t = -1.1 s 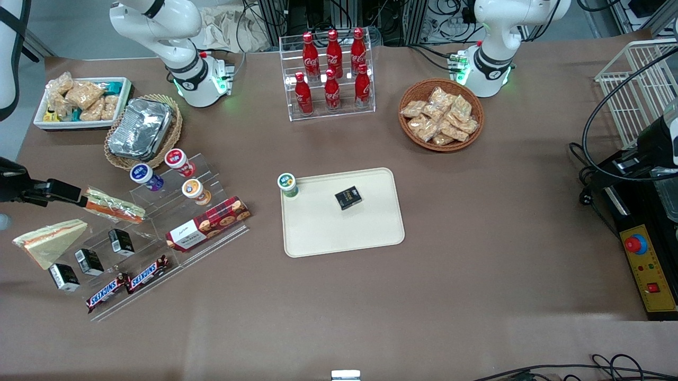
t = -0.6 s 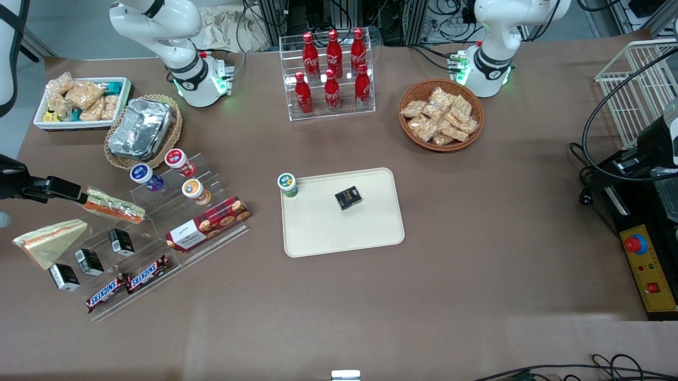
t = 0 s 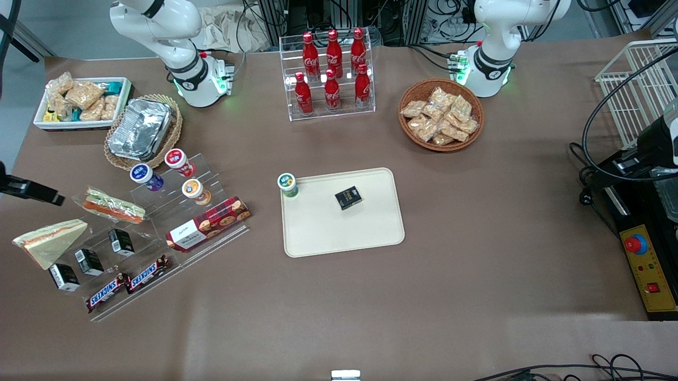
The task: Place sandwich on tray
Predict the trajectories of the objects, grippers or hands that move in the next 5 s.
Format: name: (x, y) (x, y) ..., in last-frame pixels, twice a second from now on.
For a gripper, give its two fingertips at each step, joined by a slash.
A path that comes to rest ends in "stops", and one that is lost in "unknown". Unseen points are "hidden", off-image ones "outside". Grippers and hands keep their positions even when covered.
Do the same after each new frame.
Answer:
triangular wrapped sandwich: (50, 242) (50, 242) (50, 242) (50, 242) (50, 242) (50, 242) (48, 243) (42, 246) (29, 259) (99, 274) (209, 254)
gripper: (29, 194)/(63, 201) outside/(8, 217) outside/(3, 238) outside/(17, 256) (18, 239)/(36, 258) (32, 246)/(49, 263) (37, 250)/(49, 262) (28, 254)/(38, 260) (6, 269)/(14, 271) (83, 282)/(94, 278) (208, 262)/(216, 256)

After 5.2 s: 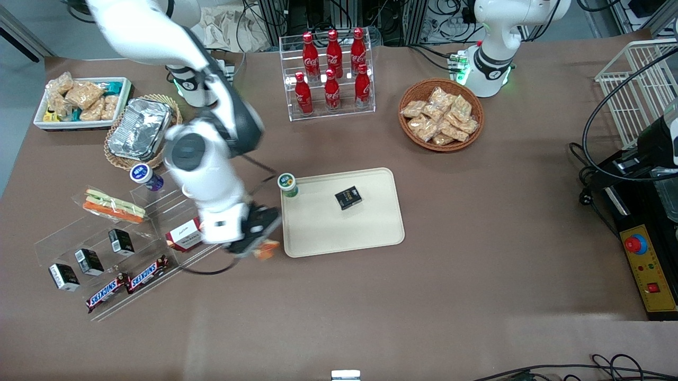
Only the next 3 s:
triangular wrapped sandwich: (258, 244) (307, 234) (341, 228) stops
gripper: (256, 248)/(262, 242) (333, 235)/(336, 229) (351, 233)/(352, 228) (359, 235)/(361, 220) (353, 242)/(362, 218) (266, 239)/(288, 213) (132, 232)/(166, 215)

